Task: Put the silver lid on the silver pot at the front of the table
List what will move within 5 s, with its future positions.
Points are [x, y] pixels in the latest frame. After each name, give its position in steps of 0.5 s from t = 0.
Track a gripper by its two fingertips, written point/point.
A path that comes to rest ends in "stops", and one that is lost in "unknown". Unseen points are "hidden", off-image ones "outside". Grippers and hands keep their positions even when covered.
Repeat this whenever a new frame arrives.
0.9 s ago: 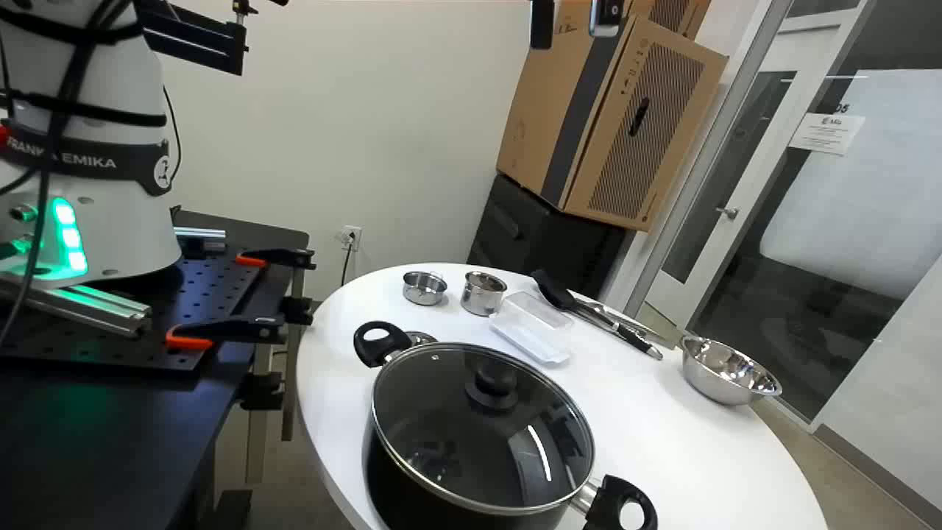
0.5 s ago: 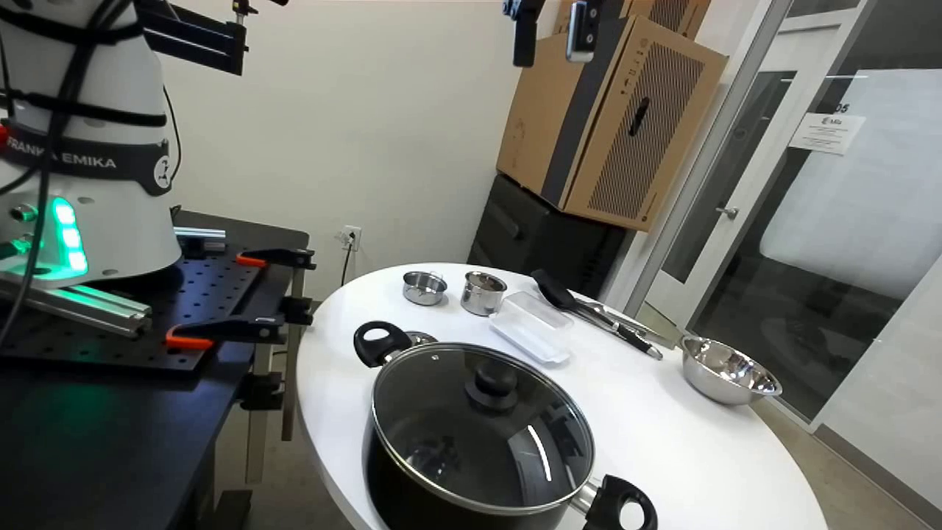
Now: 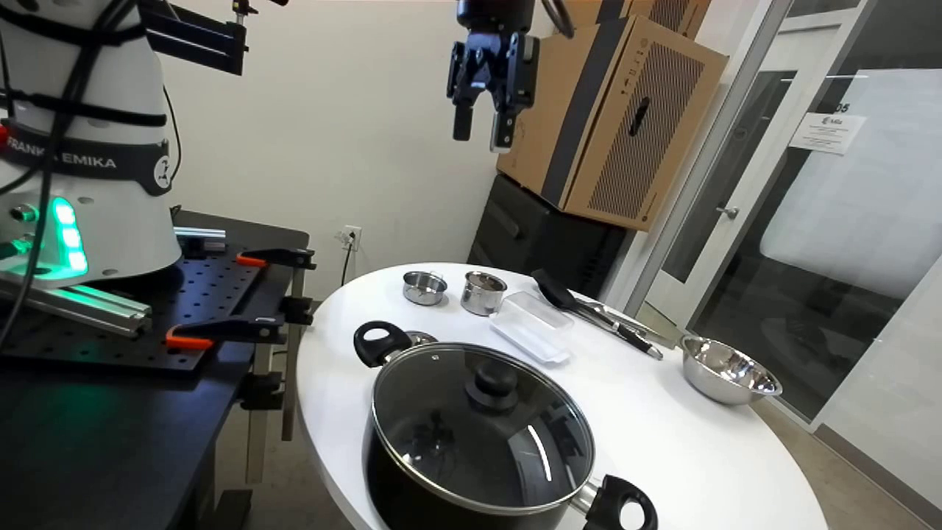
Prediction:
gripper: [499, 155]/[463, 144] [460, 201]/[427, 183] [453, 212]/[423, 192] [449, 253]/[424, 230] [439, 290]/[418, 265] [438, 325]/[420, 298] [435, 343]/[418, 315] [436, 347]/[420, 319] [434, 347]/[419, 320] [426, 348]/[415, 328] [418, 343]/[415, 337]

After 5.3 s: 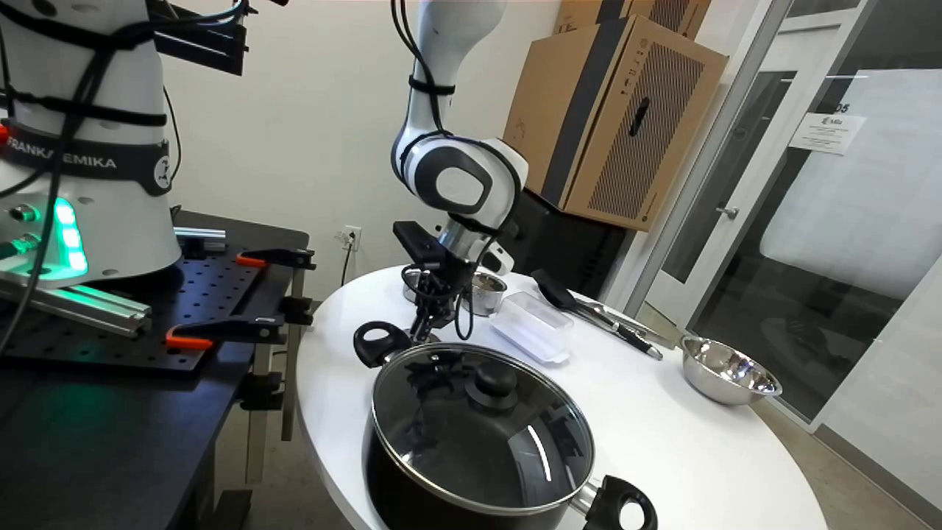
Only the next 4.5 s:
small silver lid: [415, 340] [431, 289] [429, 268] [424, 267] [425, 272] stops
gripper: [419, 340]/[416, 334] [437, 287]/[432, 282] [428, 260]/[423, 256] [427, 263]/[422, 259] [427, 270]/[422, 266] stops

